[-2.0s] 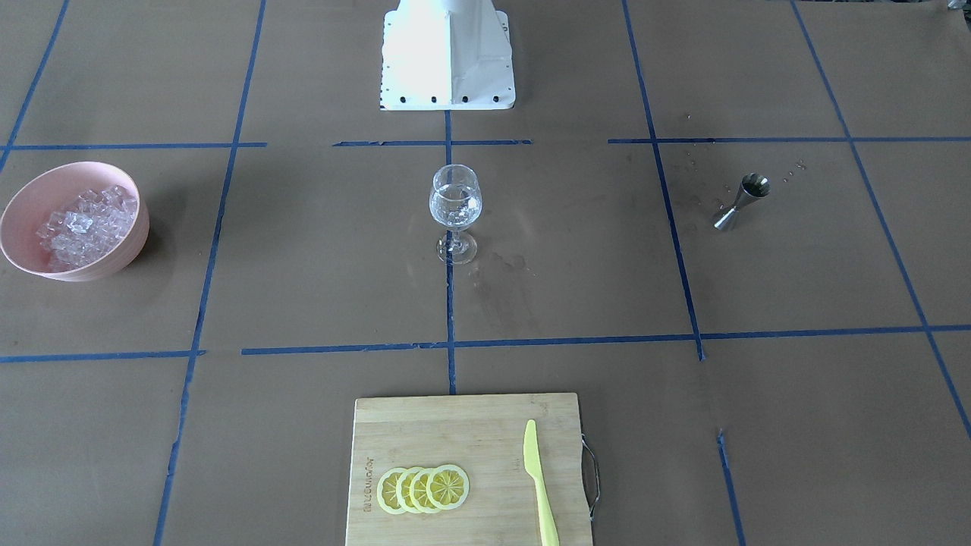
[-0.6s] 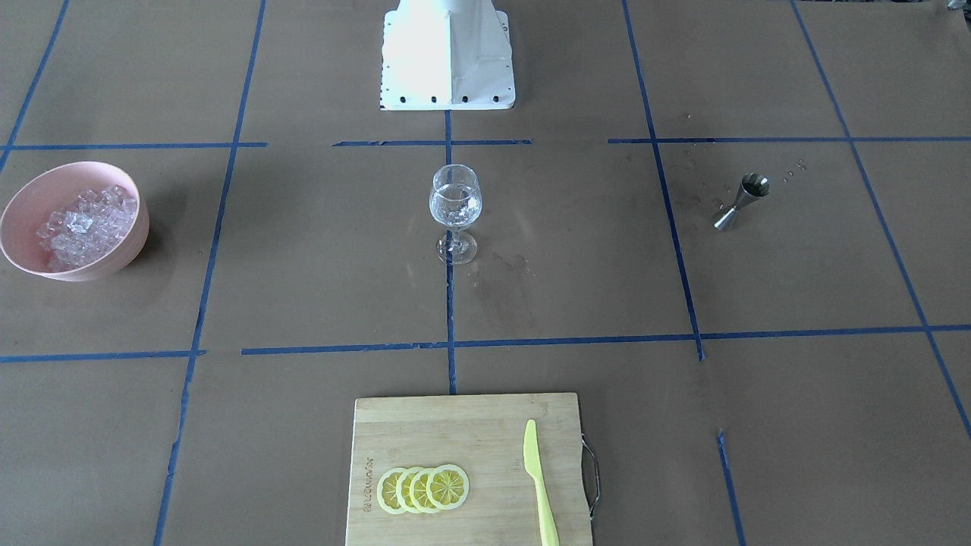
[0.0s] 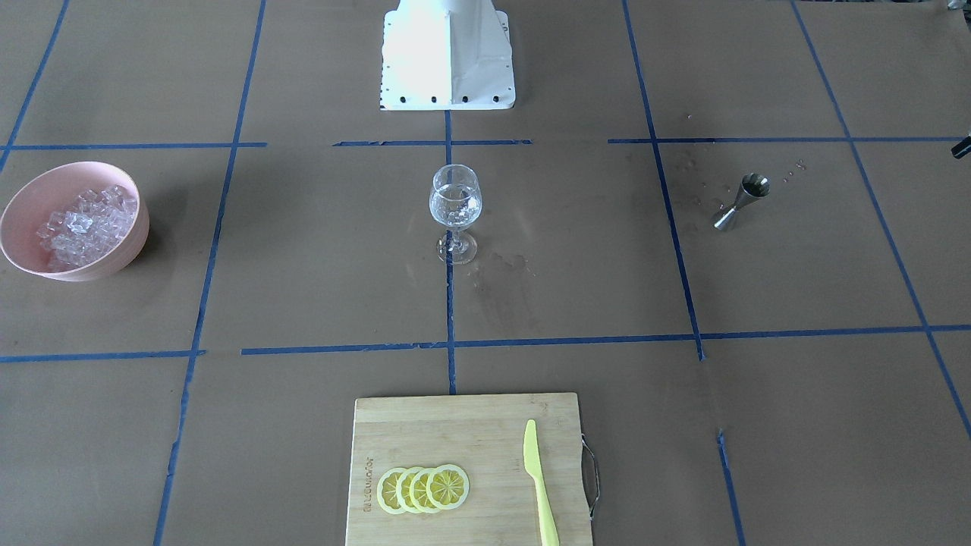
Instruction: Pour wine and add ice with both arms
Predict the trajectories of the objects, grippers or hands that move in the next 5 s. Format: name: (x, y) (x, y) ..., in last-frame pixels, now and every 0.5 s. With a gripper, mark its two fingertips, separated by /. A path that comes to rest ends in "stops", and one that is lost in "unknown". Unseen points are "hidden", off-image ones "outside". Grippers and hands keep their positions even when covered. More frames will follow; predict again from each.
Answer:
robot's left gripper: outside/(960, 154) (923, 181)/(877, 147) (875, 178)/(829, 147) (821, 174)/(778, 145) (803, 173)/(760, 145) (778, 178)/(735, 157) (783, 178)/(738, 162) (770, 183)/(724, 169) (761, 193)/(713, 184) (768, 202)/(720, 196) (774, 210)/(727, 206)

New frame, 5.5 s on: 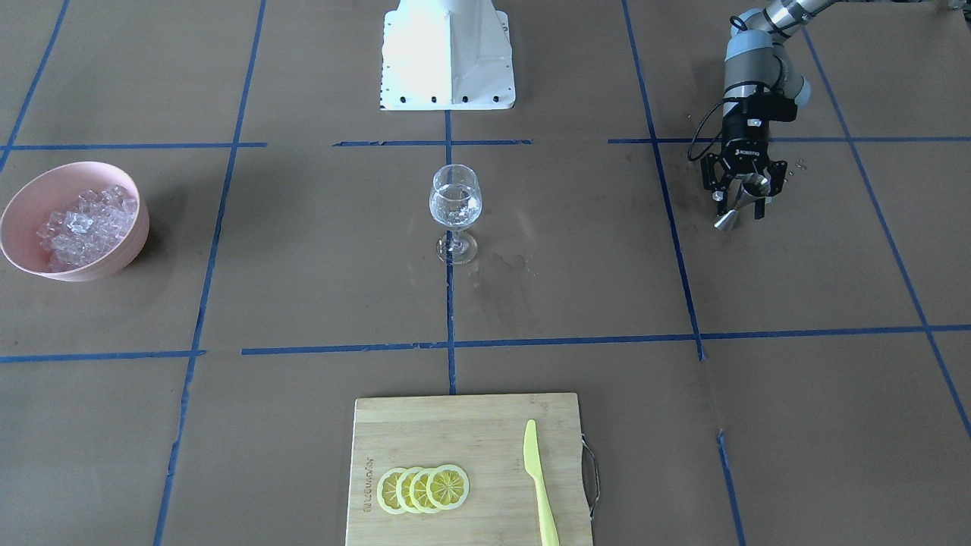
steel jigger: (742, 200) (745, 197) (736, 189) (699, 172) (655, 152) (611, 135) (593, 145) (553, 152) (524, 164) (514, 172) (510, 178)
robot's left gripper: (761, 217)/(722, 213) (742, 218)/(729, 217) (745, 213)/(733, 211) (704, 195)/(693, 191) (650, 181)/(638, 176) (610, 160)/(597, 155) (595, 172)/(582, 168) (548, 178)/(536, 174) (523, 188)/(513, 185) (518, 195)/(508, 192) (515, 202)/(506, 200)

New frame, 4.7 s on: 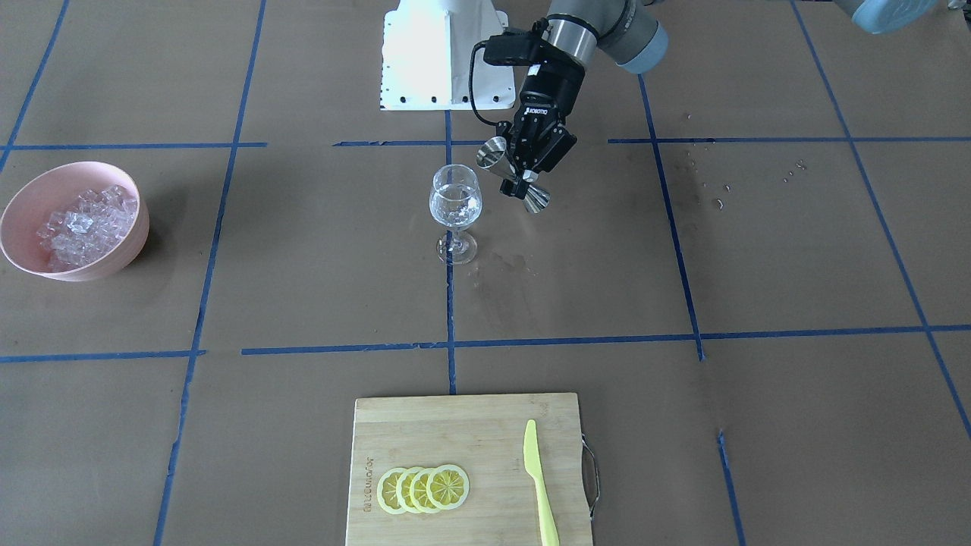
steel jigger: (513, 174) (509, 181) (505, 187) (501, 188) (501, 186) (500, 183) (500, 181) (521, 182) (566, 185) (618, 189) (700, 195)
robot's left gripper: (517, 198)/(508, 195) (512, 204)/(504, 202) (509, 208)/(503, 207) (503, 210)/(500, 209) (509, 208)/(508, 208) (503, 205)/(505, 205) (502, 203)/(506, 201) (507, 203)/(511, 201) (542, 205)/(539, 204) (620, 211)/(612, 209) (705, 209)/(693, 207)

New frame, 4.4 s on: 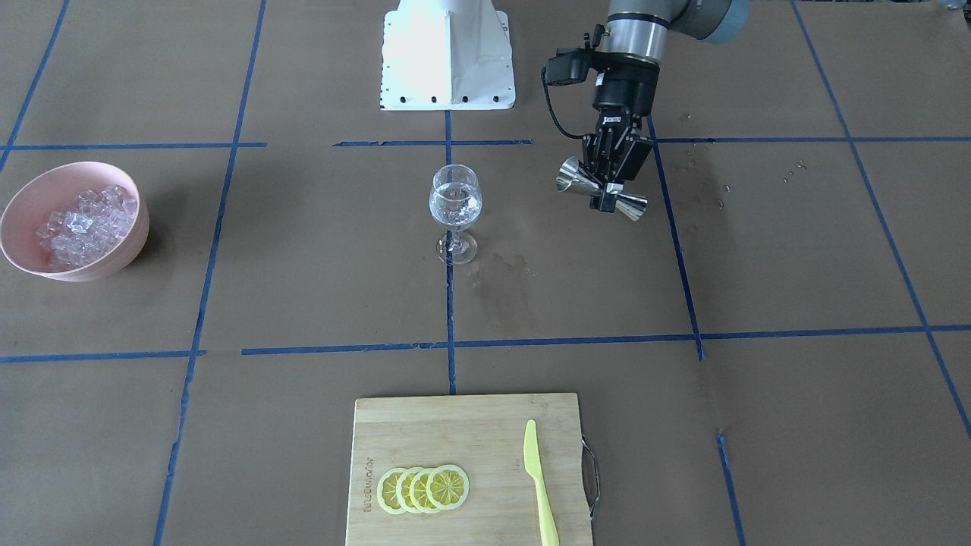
steel jigger: (601, 188) (683, 193) (763, 199) (774, 203) (769, 202) (756, 198) (757, 196) (752, 193) (741, 191) (736, 191) (733, 190)
robot's left gripper: (602, 212)/(595, 210) (687, 208)/(676, 206) (765, 220)/(751, 218) (790, 226)/(776, 225) (765, 222)/(752, 220) (755, 219)/(743, 217) (758, 214)/(746, 213) (750, 213)/(739, 212) (742, 212)/(731, 211) (735, 212)/(724, 210) (731, 210)/(720, 209)

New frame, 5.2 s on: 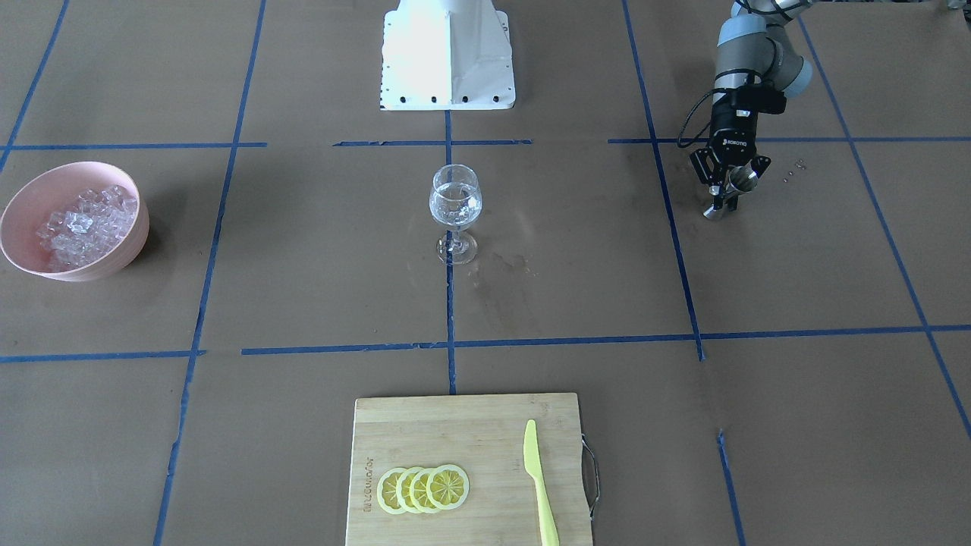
robot's left gripper: (731, 210)/(719, 209) (734, 210)/(715, 208) (745, 204)/(698, 198) (749, 196)/(701, 187) (746, 189)/(699, 177) (767, 173)/(719, 158) (832, 179)/(779, 163) (886, 181)/(830, 163) (908, 184)/(850, 167) (912, 183)/(853, 167) (924, 181)/(864, 165)
robot's right gripper: outside outside outside outside outside outside (2, 182)/outside (75, 198)/(19, 208) (105, 218)/(55, 219) (92, 224)/(75, 225) (97, 219)/(82, 220)

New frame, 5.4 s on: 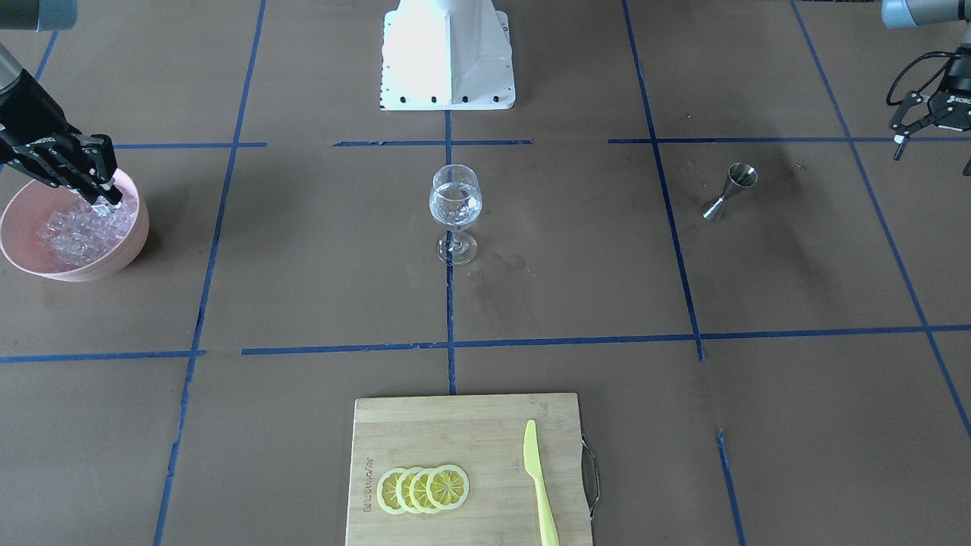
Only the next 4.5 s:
clear ice cube: (103, 205) (254, 181) (406, 157) (449, 167) (453, 191) (455, 203) stops
robot's left gripper: (962, 173)/(898, 160) outside/(908, 159) outside/(906, 167) outside/(907, 169) outside/(907, 168) outside/(909, 167) outside/(909, 172) outside/(910, 201) outside/(969, 222) outside
robot's right gripper: (117, 205)/(102, 207) (260, 186)/(248, 188) (434, 148)/(421, 149) (471, 143)/(457, 144) (467, 155)/(452, 155) (463, 154)/(417, 154) (323, 182)/(269, 180) (114, 215)/(50, 217) outside outside

